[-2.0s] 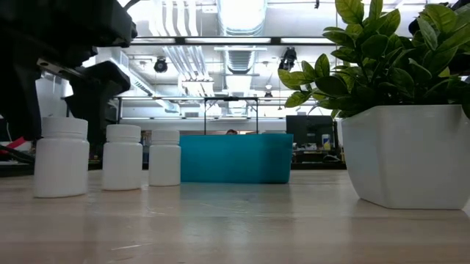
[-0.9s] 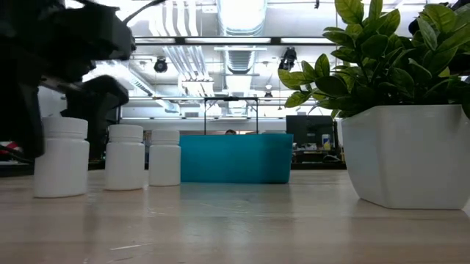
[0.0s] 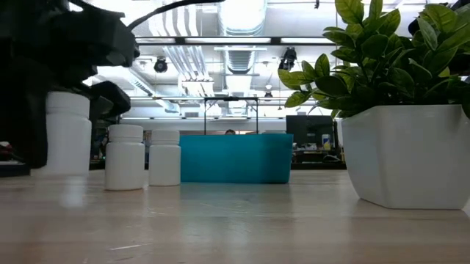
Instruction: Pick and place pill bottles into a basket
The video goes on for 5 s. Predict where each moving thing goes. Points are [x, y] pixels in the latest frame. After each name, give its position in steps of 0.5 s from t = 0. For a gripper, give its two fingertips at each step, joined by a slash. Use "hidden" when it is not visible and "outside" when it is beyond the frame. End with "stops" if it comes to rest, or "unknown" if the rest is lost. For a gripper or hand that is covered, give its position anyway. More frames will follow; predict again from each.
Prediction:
white pill bottle: [63, 133] [67, 109] [67, 114] [66, 134] [66, 142] [66, 151] [65, 154] stops
robot's left gripper: [77, 164]/[42, 162] [83, 133]/[48, 124] [81, 144]/[47, 139] [81, 175]/[46, 176] [83, 179]/[48, 181] [84, 181]/[46, 183] [85, 180]/[43, 181] [85, 171]/[44, 170] [89, 153]/[49, 148] [91, 145]/[52, 138] [88, 148]/[53, 142]

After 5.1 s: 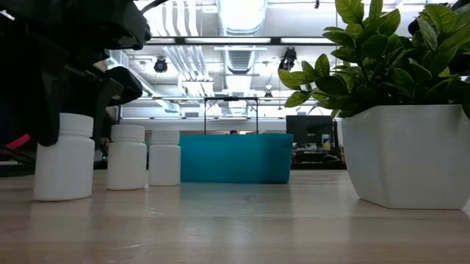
white pill bottle: [65, 157] [67, 124] [83, 95] [133, 86] [133, 84] [157, 90] [180, 95] [200, 104] [207, 127] [212, 146] [213, 152]
white pill bottle: [127, 158] [127, 158] [128, 157] [132, 156] [130, 163] [134, 165] [137, 167] [141, 168] [142, 168] [139, 168] [127, 167]
robot's left gripper: [87, 147]/[57, 142] [80, 132]/[46, 123] [109, 87]/[82, 80] [146, 75]/[128, 70] [149, 79]/[131, 75] [183, 86]/[173, 85] [203, 90]/[196, 89] [204, 101]/[197, 99] [206, 126]/[199, 125] [212, 143]/[204, 142] [213, 145]/[206, 144]

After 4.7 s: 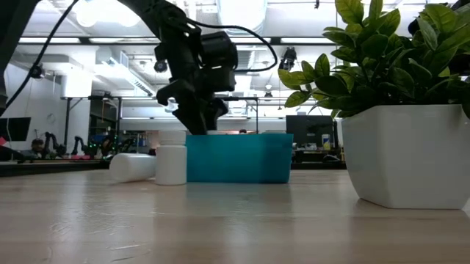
white pill bottle: [134, 167] [122, 167] [118, 167] [127, 167] [136, 168] [139, 168] [131, 167] [125, 167] [125, 167] [128, 167] [131, 168]
robot's left gripper: [213, 144]/[206, 144] [214, 144]/[206, 144] [216, 144]/[206, 143] [215, 131]/[207, 130] [196, 103]/[189, 98] [165, 83]/[160, 72] [143, 101]/[147, 88] [131, 118]/[140, 111] [118, 139]/[125, 130] [118, 139]/[123, 131] [122, 140]/[126, 131]

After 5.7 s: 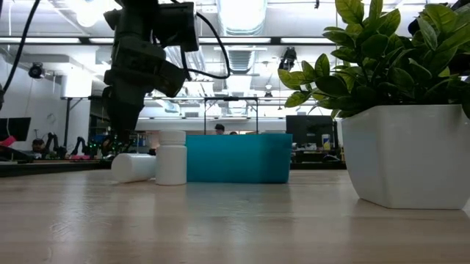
robot's left gripper: [124, 139]/[128, 129] [112, 149]/[116, 139] [130, 149]/[141, 145] [132, 148]/[148, 145] [139, 149]/[156, 141] [138, 149]/[155, 142] [137, 148]/[155, 141] [130, 152]/[148, 148] [126, 157]/[145, 155] [121, 159]/[141, 158] [117, 161]/[138, 161]

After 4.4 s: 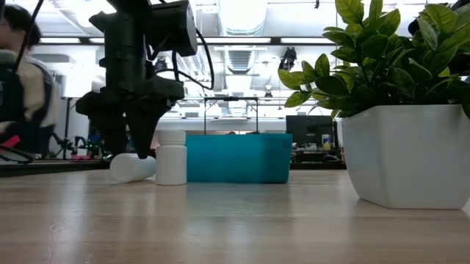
white pill bottle: [133, 168] [130, 167] [132, 167] [133, 167] [135, 167] [134, 167] [135, 167] [135, 152] [135, 128] [160, 99] [186, 70]
robot's left gripper: [121, 158]/[141, 157] [118, 161]/[139, 160] [107, 172]/[128, 173] [111, 174]/[130, 176] [115, 176]/[130, 177] [117, 176]/[133, 177] [120, 176]/[130, 176] [122, 162]/[130, 162] [119, 134]/[127, 134] [171, 79]/[175, 72] [182, 77]/[183, 72]

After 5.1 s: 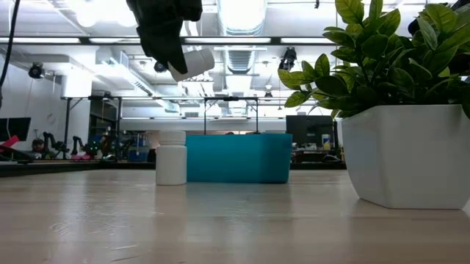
white pill bottle: [191, 64] [191, 64] [191, 64] [212, 48] [241, 13] [242, 12] [242, 7] [244, 0] [246, 0] hidden hidden
robot's left gripper: [182, 77]/[183, 72] [182, 77]/[182, 73] [182, 77]/[182, 73] [205, 62]/[205, 57] [236, 30]/[237, 26] [238, 29]/[238, 25] [240, 19]/[241, 17] [245, 9]/[247, 7] [249, 1]/outside outside outside
robot's right gripper: [366, 70]/[366, 70] [366, 68]/[366, 68] [364, 69]/[364, 69] [348, 53]/[347, 56] [304, 42]/[304, 51] [263, 27]/[265, 40] [265, 7]/[263, 22] outside/[264, 10] outside outside outside

